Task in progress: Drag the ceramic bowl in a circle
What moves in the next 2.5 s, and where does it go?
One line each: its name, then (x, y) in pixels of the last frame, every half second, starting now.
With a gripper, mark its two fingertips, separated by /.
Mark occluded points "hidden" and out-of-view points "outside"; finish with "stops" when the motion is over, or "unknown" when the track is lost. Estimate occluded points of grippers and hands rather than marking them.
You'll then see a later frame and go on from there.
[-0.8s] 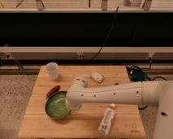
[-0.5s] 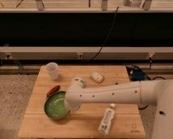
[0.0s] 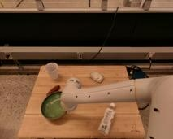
green ceramic bowl: (55, 106) (53, 105) (50, 105) (52, 102) (55, 100) (57, 98)
robot's right gripper: (66, 113)/(65, 112) (64, 113)/(63, 112) (62, 112)/(61, 111) (61, 108)/(60, 107) (63, 106)/(62, 105) (68, 105)/(67, 104)

